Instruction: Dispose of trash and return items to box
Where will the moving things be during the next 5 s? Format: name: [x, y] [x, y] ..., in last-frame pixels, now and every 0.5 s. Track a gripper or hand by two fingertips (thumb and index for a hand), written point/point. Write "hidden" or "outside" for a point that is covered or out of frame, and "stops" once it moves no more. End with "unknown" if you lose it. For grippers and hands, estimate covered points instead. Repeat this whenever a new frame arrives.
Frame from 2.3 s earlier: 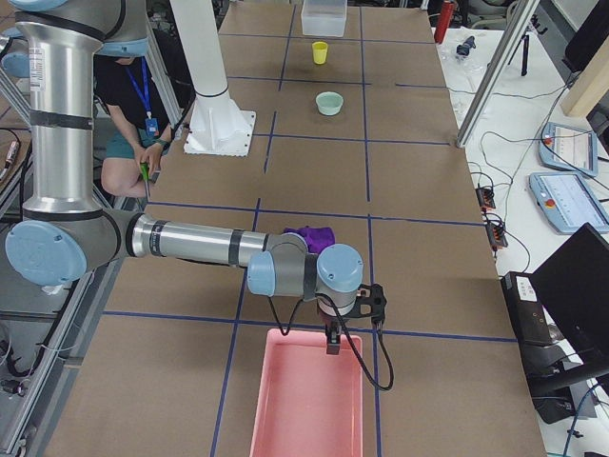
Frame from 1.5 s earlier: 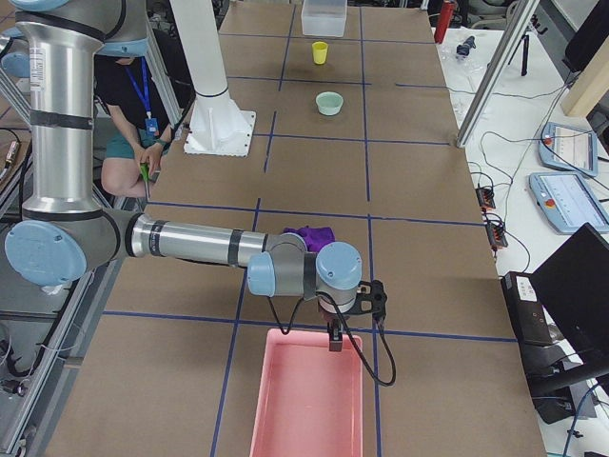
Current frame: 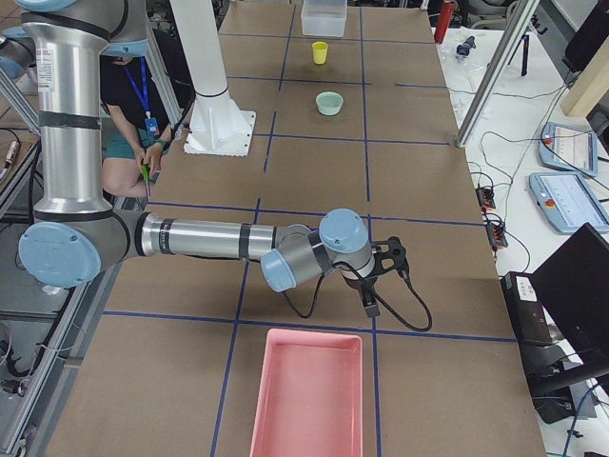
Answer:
yellow cup: [320, 52] [320, 52] [320, 52] [320, 52] [322, 45] [325, 35] [327, 25] [325, 16] [323, 8] [321, 8] [319, 13]
robot's left gripper: [363, 8]/[354, 15] [345, 27]/[339, 34] [335, 39]/[330, 45] [329, 44]/[324, 49] [328, 49]/[327, 49] [325, 45]/[325, 45] [333, 16]/[333, 16] outside outside [320, 8]/[320, 8] [317, 12]/[316, 12]

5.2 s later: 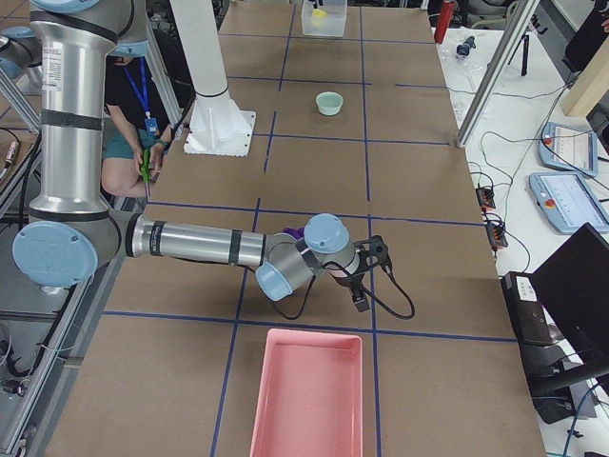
purple cloth: [310, 245] [310, 245] [310, 245] [310, 245] [310, 245] [308, 246] [309, 250] [307, 292] [304, 348] [302, 401] [302, 399]
robot's left gripper: [319, 11]/[316, 13] [334, 1]/[324, 7] outside/[337, 3] outside/[340, 3] outside/[340, 2] outside/[340, 2] [351, 2]/[341, 8] [355, 2]/[346, 9] outside/[354, 7] [361, 9]/[356, 16] [347, 42]/[345, 48]
robot's right gripper: [356, 276]/[366, 306] [356, 251]/[365, 280] [323, 221]/[329, 248] [307, 224]/[312, 247] [311, 237]/[314, 248] [309, 240]/[309, 241] [314, 236]/[315, 237] [316, 284]/[317, 286] [312, 361]/[314, 363] [312, 350]/[325, 382] [334, 329]/[345, 367]

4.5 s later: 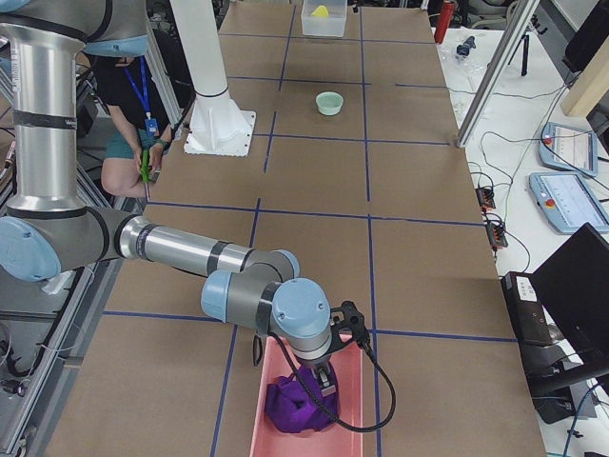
mint green bowl: [329, 103] [329, 103] [329, 103] [329, 103] [330, 100] [333, 82] [336, 51] [340, 20] [338, 3] [327, 9] [322, 15]
hand on the left: [144, 161]/[141, 172] [146, 163]/[143, 175] [148, 165]/[146, 177] [148, 166]/[147, 177] [150, 163]/[149, 174] [155, 148]/[156, 159] [157, 145]/[159, 154] [159, 141]/[163, 150] stops
hand on the right: [149, 166]/[151, 177] [149, 164]/[153, 172] [148, 162]/[156, 167] [148, 161]/[156, 166] [149, 159]/[156, 165] stops
robot's left gripper: [362, 8]/[356, 15] [348, 41]/[345, 46] [333, 77]/[335, 82] [326, 93]/[329, 99] [326, 98]/[326, 98] [335, 76]/[335, 76] [354, 33]/[354, 33] [354, 1]/[354, 1] outside [331, 7]/[331, 7] [330, 8]/[328, 10]
robot's right gripper: [311, 351]/[324, 383] [334, 329]/[344, 367] [334, 328]/[344, 365] [333, 328]/[344, 365] [332, 328]/[343, 366] [332, 329]/[342, 366] [331, 329]/[342, 366] [331, 329]/[342, 366] [332, 328]/[343, 365] [334, 326]/[346, 363] [336, 326]/[348, 362]

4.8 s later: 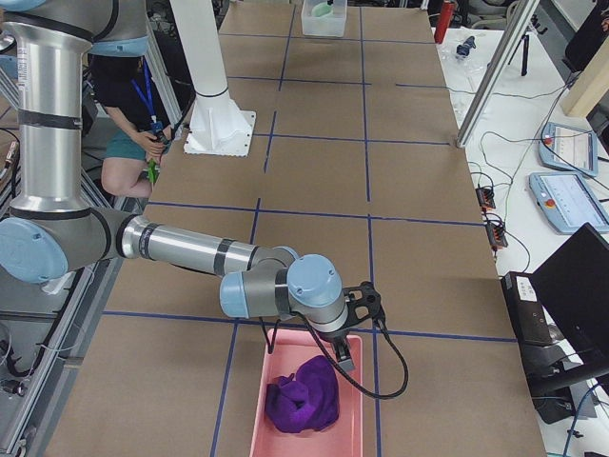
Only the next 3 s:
mint green bowl: [322, 11] [323, 18] [324, 22] stops
hand on the left: [159, 140]/[164, 149] [158, 141]/[163, 149] [157, 145]/[161, 154] [156, 155]/[155, 166] [154, 163]/[150, 176] [151, 162]/[146, 173] [148, 161]/[143, 171]
robot's left gripper: [330, 8]/[330, 8] [333, 6]/[327, 10] outside/[336, 1] outside outside stops
robot's right gripper: [336, 326]/[347, 362] [336, 326]/[347, 362] [339, 319]/[349, 355] [339, 314]/[347, 348] [338, 308]/[342, 343] stops

